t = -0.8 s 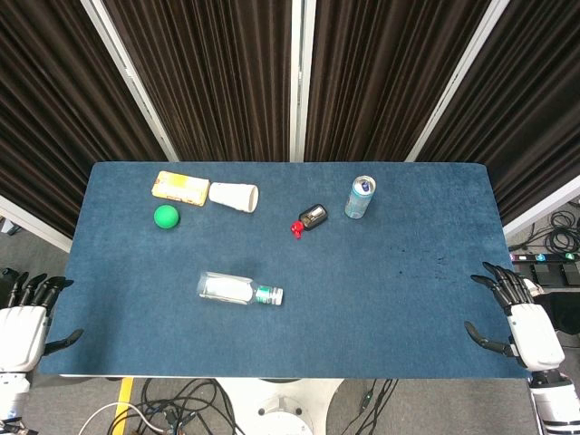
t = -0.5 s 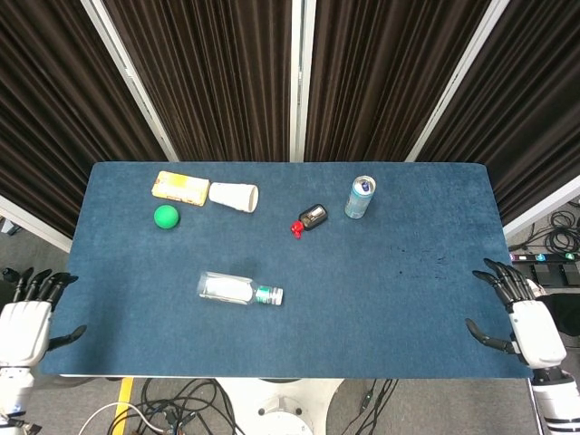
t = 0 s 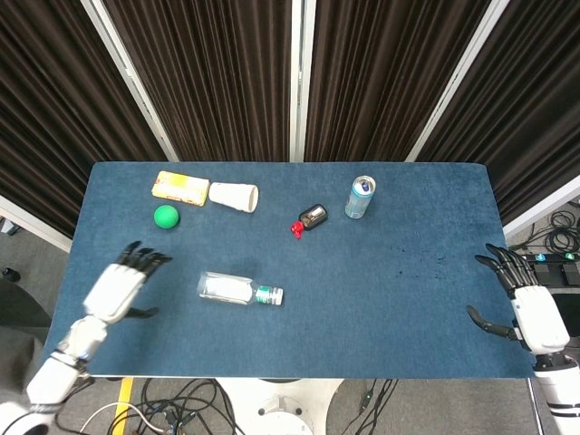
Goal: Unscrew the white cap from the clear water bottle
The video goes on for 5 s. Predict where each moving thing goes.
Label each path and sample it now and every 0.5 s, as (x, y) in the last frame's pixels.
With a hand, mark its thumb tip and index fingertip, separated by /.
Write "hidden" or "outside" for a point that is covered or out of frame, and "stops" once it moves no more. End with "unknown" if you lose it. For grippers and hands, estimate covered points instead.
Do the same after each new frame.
clear water bottle: (237, 289) (237, 289) (244, 286) (257, 287) (276, 288) (285, 287) stops
white bottle cap: (277, 296) (277, 296) (284, 287) (298, 282) (317, 283) (325, 282) (326, 283) (327, 284) (329, 283) (329, 281) (324, 278)
left hand: (157, 310)/(171, 258) (211, 310)/(235, 263) (226, 303)/(238, 266) (246, 301)/(250, 269) (267, 304)/(269, 270) (275, 304)/(276, 269) stops
right hand: (469, 307)/(476, 256) (472, 308)/(481, 258) (461, 304)/(468, 251) (428, 301)/(428, 247) (376, 302)/(366, 253) (346, 309)/(336, 264) (337, 313)/(328, 269) (334, 316)/(324, 271) (332, 319)/(321, 273) (331, 317)/(320, 271) (332, 304)/(319, 261)

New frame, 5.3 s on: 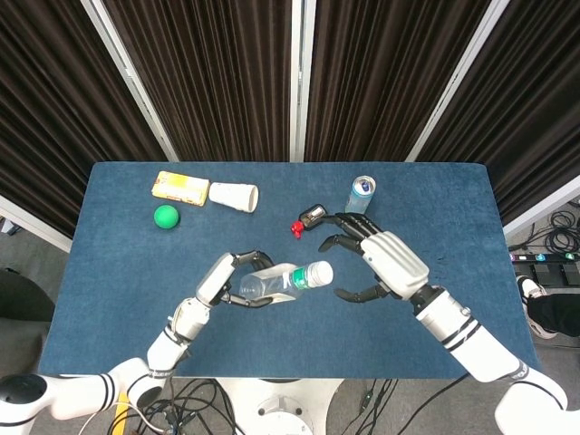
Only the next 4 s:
clear water bottle: (281, 282) (281, 282) (280, 281) (275, 279) (249, 278) (237, 275) stops
white bottle cap: (322, 274) (322, 273) (323, 270) (330, 265) (366, 266) (372, 285) (350, 286) (343, 280) (343, 280)
left hand: (272, 299)/(272, 265) (272, 299)/(273, 264) (270, 298)/(270, 263) (262, 296)/(263, 262) (236, 292)/(242, 261) (220, 296)/(237, 249) (165, 288)/(169, 234) (99, 296)/(86, 242) (70, 307)/(51, 254)
right hand: (335, 291)/(319, 251) (330, 286)/(318, 257) (327, 282)/(318, 256) (331, 277)/(325, 252) (367, 278)/(364, 254) (373, 295)/(368, 274) (354, 296)/(346, 273) (383, 285)/(378, 247) (431, 279)/(436, 227)

